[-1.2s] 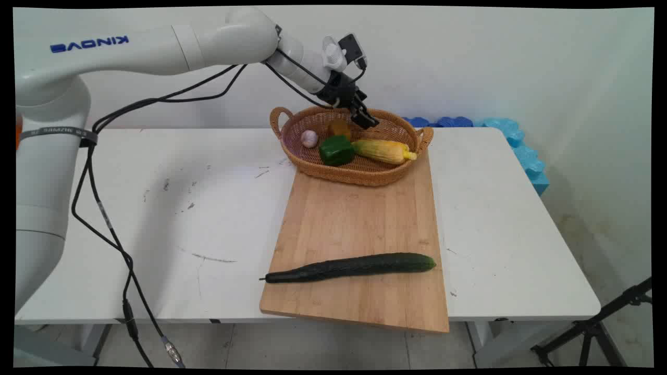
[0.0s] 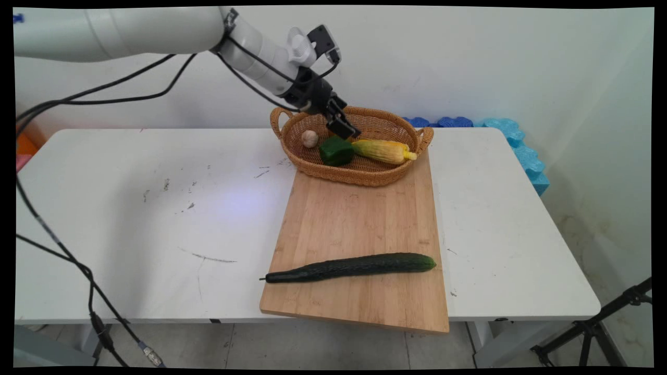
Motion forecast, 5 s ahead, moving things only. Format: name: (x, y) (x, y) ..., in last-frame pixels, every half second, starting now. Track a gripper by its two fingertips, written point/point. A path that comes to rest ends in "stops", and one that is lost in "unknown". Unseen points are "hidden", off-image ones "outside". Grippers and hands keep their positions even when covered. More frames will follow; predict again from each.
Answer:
dark green cucumber: (352, 267) (352, 267) (352, 267) (352, 267) (352, 267) (352, 267) (354, 265) (359, 254) (366, 231) (364, 193) (354, 155)
robot gripper: (357, 135)/(347, 107) (353, 173)/(343, 141) (348, 211)/(340, 175) (344, 247)/(337, 209) (339, 269)/(338, 228) (339, 280)/(340, 243) (343, 279)/(343, 254) (349, 265)/(348, 250) (356, 241)/(354, 227) (354, 203)/(352, 189) (343, 165)/(342, 151)

